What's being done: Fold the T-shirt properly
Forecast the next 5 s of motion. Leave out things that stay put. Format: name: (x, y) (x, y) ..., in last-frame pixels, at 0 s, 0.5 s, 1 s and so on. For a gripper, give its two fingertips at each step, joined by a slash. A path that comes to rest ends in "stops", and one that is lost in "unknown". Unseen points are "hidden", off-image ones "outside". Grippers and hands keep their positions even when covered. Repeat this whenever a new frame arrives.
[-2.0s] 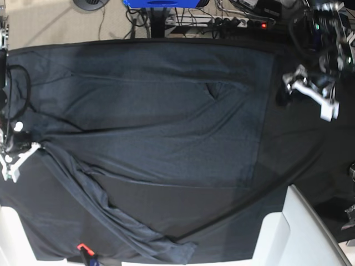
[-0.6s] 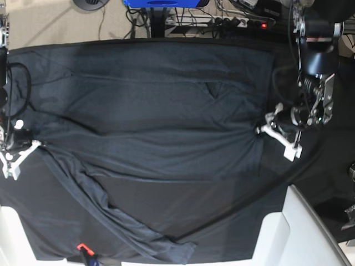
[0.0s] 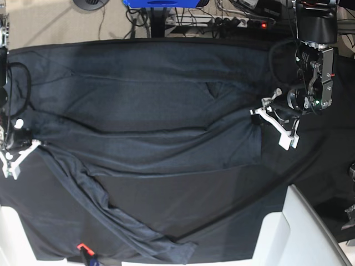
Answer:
left gripper: (44, 145)/(41, 143) (44, 144)/(41, 142) (44, 144)/(41, 142) (44, 144)/(41, 142) (45, 148)/(41, 146) (45, 150)/(41, 149) (44, 152)/(40, 151) (43, 152)/(40, 151) (44, 143)/(40, 142) (43, 135)/(40, 134) (37, 129)/(34, 129)
right gripper: (251, 112)/(254, 117) (278, 115)/(278, 129) (262, 156)/(258, 159) (245, 168)/(245, 167) (243, 187)/(245, 184) (242, 192)/(245, 189) (241, 192)/(245, 189) (244, 194)/(247, 191) (246, 179)/(249, 180) (248, 162)/(251, 167) (250, 149)/(253, 156)

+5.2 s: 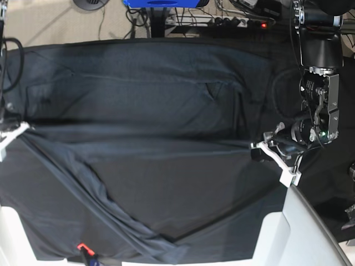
dark long-sleeved T-shirt: (132, 110) (131, 106) (131, 105) (131, 105) (131, 105) (131, 105) stops
left gripper: (33, 127)/(30, 127) (36, 115)/(32, 115) (37, 114)/(33, 114) (41, 125)/(36, 125) (51, 137)/(46, 136) (56, 141)/(51, 141) (58, 141)/(52, 140) (59, 140)/(53, 140) (63, 141)/(57, 141) (54, 123)/(48, 124) (46, 103)/(42, 104)
right gripper: (251, 145)/(255, 152) (249, 136)/(253, 144) (247, 124)/(252, 132) (247, 123)/(252, 132) (247, 122)/(252, 130) (246, 117)/(250, 125) (243, 109)/(247, 117) (240, 101)/(245, 109) (236, 104)/(240, 111) (251, 112)/(250, 119) (256, 112)/(253, 123)

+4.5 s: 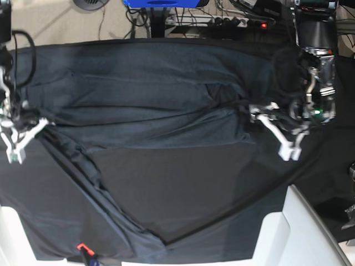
left gripper: (54, 123)/(48, 124) (46, 103)/(42, 104) (45, 82)/(41, 83) (53, 73)/(48, 75) (49, 101)/(43, 103) (59, 124)/(54, 121) (69, 146)/(65, 139) (79, 164)/(77, 152) (83, 155)/(78, 152) (98, 148)/(91, 149) (120, 97)/(112, 101)
right gripper: (251, 112)/(250, 119) (256, 112)/(253, 123) (257, 112)/(254, 124) (257, 112)/(254, 124) (275, 105)/(272, 117) (284, 96)/(281, 110) (293, 86)/(289, 102) (300, 79)/(296, 95) stops

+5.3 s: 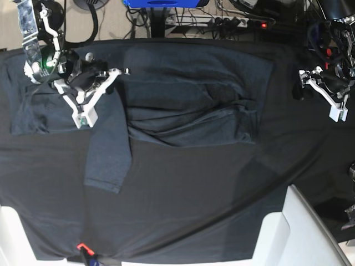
left gripper: (129, 71)/(119, 79) (129, 75)/(116, 89) (111, 135)/(101, 136) (107, 160)/(98, 157) (118, 155)/(110, 156) (170, 115)/(162, 121) (222, 71)/(213, 80) (235, 58)/(225, 69) (226, 60)/(217, 75) (198, 67)/(186, 87) (195, 65)/(183, 86)
right gripper: (301, 79)/(298, 96) (301, 79)/(298, 96) (299, 60)/(294, 77) (298, 53)/(294, 71) (301, 55)/(297, 73) (305, 56)/(300, 74) (307, 56)/(302, 75) (308, 56)/(303, 75) (298, 63)/(292, 82) (274, 78)/(268, 96) (249, 88)/(239, 103)

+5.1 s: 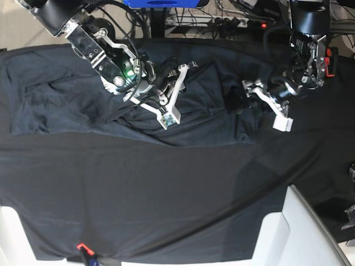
dark long-sleeved T-shirt: (135, 93) (135, 92) (152, 91) (139, 91) (124, 90) (118, 90) stops
left gripper: (196, 64)/(184, 86) (195, 64)/(183, 86) (170, 81)/(156, 97) (142, 97)/(127, 108) (118, 106)/(103, 114) (102, 105)/(88, 114) (102, 106)/(88, 115) (104, 107)/(90, 117) (103, 105)/(89, 114) (102, 100)/(87, 110) (101, 99)/(87, 109)
right gripper: (245, 89)/(232, 104) (241, 81)/(237, 94) (267, 80)/(268, 94) (217, 70)/(226, 81) (166, 64)/(181, 73) (133, 66)/(152, 68) (128, 68)/(148, 71) (116, 70)/(137, 73) (146, 75)/(166, 80) (168, 77)/(186, 83) (168, 76)/(185, 79)

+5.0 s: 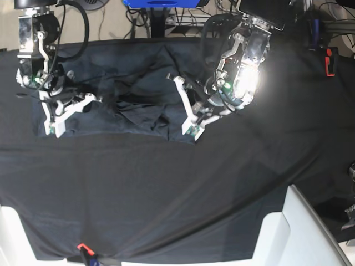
left gripper: (101, 99)/(87, 109) (101, 100)/(87, 109) (101, 100)/(87, 109) (102, 100)/(87, 109) (102, 100)/(87, 110) (102, 100)/(87, 110) (102, 100)/(88, 109) (125, 93)/(110, 106) (182, 79)/(164, 94) (203, 75)/(184, 86) (181, 85)/(162, 96)
right gripper: (168, 76)/(185, 79) (149, 57)/(167, 65) (133, 34)/(151, 44) (131, 38)/(151, 46) (129, 41)/(150, 49) (128, 44)/(149, 52) (113, 38)/(128, 41) (148, 49)/(165, 51) (241, 65)/(262, 68) (278, 51)/(296, 54) (277, 45)/(295, 48)

